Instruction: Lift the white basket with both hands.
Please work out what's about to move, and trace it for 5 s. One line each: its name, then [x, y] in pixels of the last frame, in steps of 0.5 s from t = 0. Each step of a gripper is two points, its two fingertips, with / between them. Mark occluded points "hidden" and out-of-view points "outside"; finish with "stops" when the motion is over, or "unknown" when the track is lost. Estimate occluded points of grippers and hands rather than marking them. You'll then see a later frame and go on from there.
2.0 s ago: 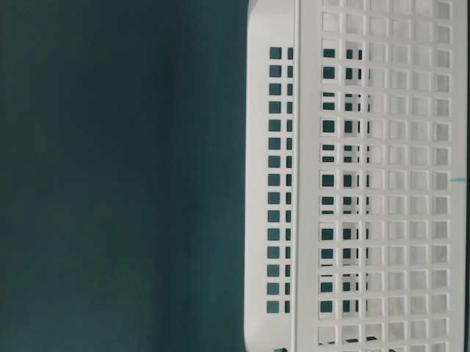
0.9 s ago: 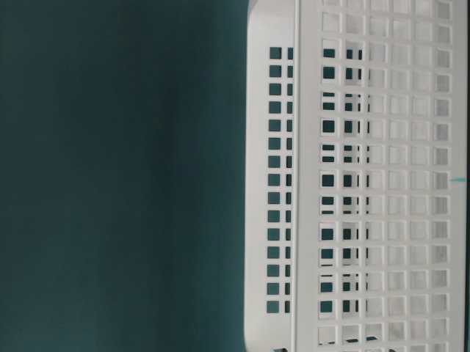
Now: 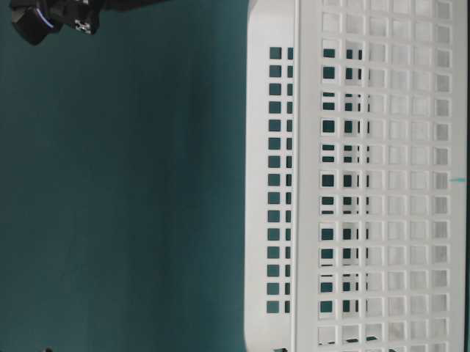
white plastic basket: [357, 178] [357, 178] [357, 178] [357, 178] [357, 178] [354, 178] [326, 176] [214, 176] [119, 175] [43, 176] [5, 174]
left gripper: outside [218, 351]/[218, 351] [304, 349]/[304, 350] [350, 337]/[349, 341] [353, 334]/[352, 340] [356, 341]/[358, 351] [325, 339]/[329, 351] [213, 344]/[214, 351] [124, 347]/[124, 351] [50, 351]/[50, 351] outside
right gripper: [209, 0]/[209, 0] [248, 8]/[248, 3] [304, 32]/[303, 28] [352, 41]/[351, 36] [362, 25]/[364, 17] [353, 15]/[369, 2] [327, 14]/[337, 0] [225, 9]/[227, 0] [147, 5]/[146, 0] [70, 3]/[69, 0] [19, 1]/[21, 0]

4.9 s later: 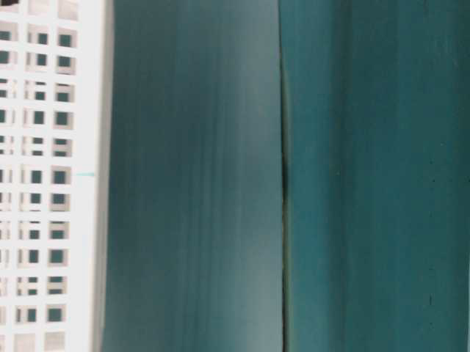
white plastic basket: [6, 174] [0, 174] [0, 174] [0, 174] [37, 171] [97, 166] [163, 165] [246, 175] [314, 183] [329, 182] [343, 181]
left gripper: outside outside outside outside outside outside [144, 333]/[172, 346] [223, 344]/[243, 349] [287, 351]/[302, 351] [303, 351]/[318, 351] [320, 351]/[335, 351]
right gripper: [19, 1]/[21, 0] outside outside outside outside outside [165, 2]/[177, 0] [246, 10]/[260, 1] [310, 16]/[327, 2] [323, 15]/[342, 3] [336, 15]/[358, 3]

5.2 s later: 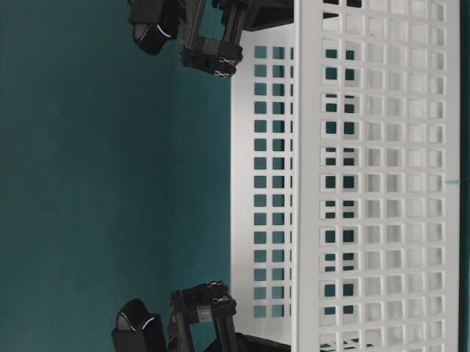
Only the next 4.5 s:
white plastic basket: [349, 181] [355, 180] stops
left gripper: [325, 351]/[342, 351] [328, 351]/[344, 351] [332, 351]/[348, 351] [330, 351]/[347, 351] [336, 339]/[346, 341] [341, 326]/[345, 329] [334, 315]/[333, 320] [280, 318]/[280, 322] outside outside
right gripper: [341, 15]/[363, 4] [346, 10]/[369, 0] [347, 12]/[371, 0] [347, 13]/[370, 1] [353, 20]/[364, 14] [359, 28]/[358, 27] [351, 30]/[342, 33] [277, 13]/[277, 8] [164, 7]/[151, 5] [96, 15]/[18, 30]

